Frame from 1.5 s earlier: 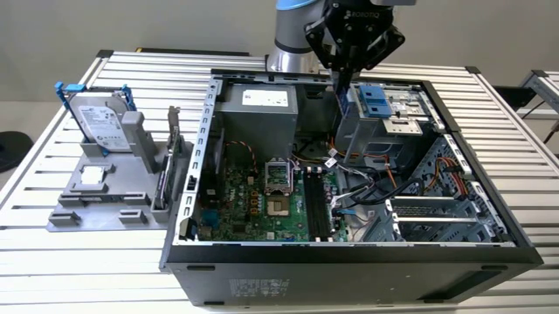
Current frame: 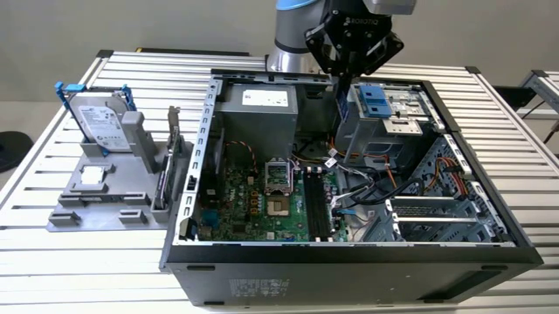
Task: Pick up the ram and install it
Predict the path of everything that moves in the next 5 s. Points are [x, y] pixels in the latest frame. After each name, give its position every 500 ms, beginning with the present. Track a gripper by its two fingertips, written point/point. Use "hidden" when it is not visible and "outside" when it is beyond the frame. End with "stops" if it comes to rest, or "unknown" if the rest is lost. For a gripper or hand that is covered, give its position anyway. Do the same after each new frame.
blue RAM stick: [341, 98] [341, 101] [341, 104] [341, 107] [341, 111] [341, 114] [341, 116] [341, 119] [341, 121] stops
gripper: [339, 96]/[339, 96] [338, 98]/[338, 98] [338, 101]/[338, 101] [339, 104]/[339, 104] [339, 106]/[339, 106] [339, 109]/[339, 109] [339, 111]/[339, 111] [339, 114]/[339, 114] [339, 116]/[339, 116] [338, 119]/[338, 119] [338, 121]/[338, 121]

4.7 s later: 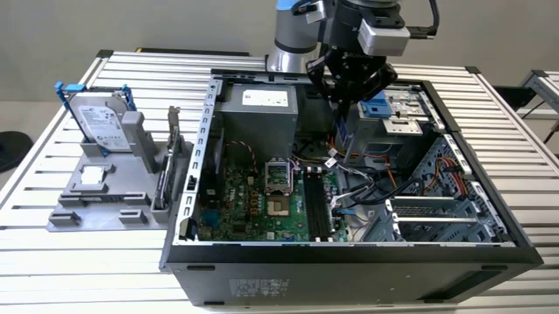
blue RAM stick: [341, 125] [341, 126] [341, 128] [341, 130] [341, 131] [341, 132] stops
gripper: [338, 120]/[338, 120] [338, 122]/[338, 122] [338, 124]/[338, 124] [338, 126]/[338, 126] [338, 128]/[338, 128] [338, 130]/[338, 130] [338, 132]/[338, 132] stops

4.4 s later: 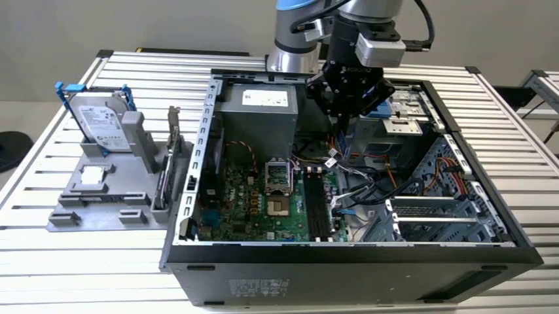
blue RAM stick: [341, 136] [340, 136] [339, 136] [338, 136] [338, 137] [340, 139] [341, 143] [342, 146] [342, 149] [342, 152] [342, 154]

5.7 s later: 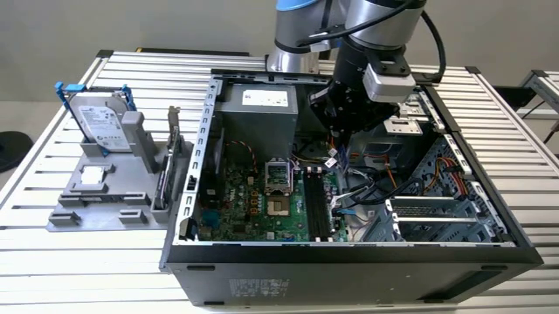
blue RAM stick: [341, 157] [341, 158] [340, 159] [340, 160] [340, 161] [339, 163] [339, 163] [339, 164] stops

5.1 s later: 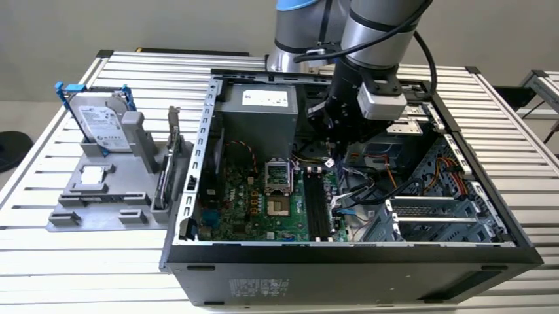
blue RAM stick: [338, 168] [338, 168] [338, 169] [339, 172] [339, 175] [339, 179] [340, 184] [340, 188] [341, 192] [342, 196] [342, 198]
gripper: [336, 156]/[336, 156] [336, 156]/[336, 156] [336, 156]/[336, 156] [336, 159]/[336, 159] [337, 163]/[337, 163] [338, 167]/[338, 167] [338, 172]/[338, 172] [339, 177]/[339, 177] [339, 181]/[339, 181] [339, 184]/[339, 184] [339, 188]/[339, 188]

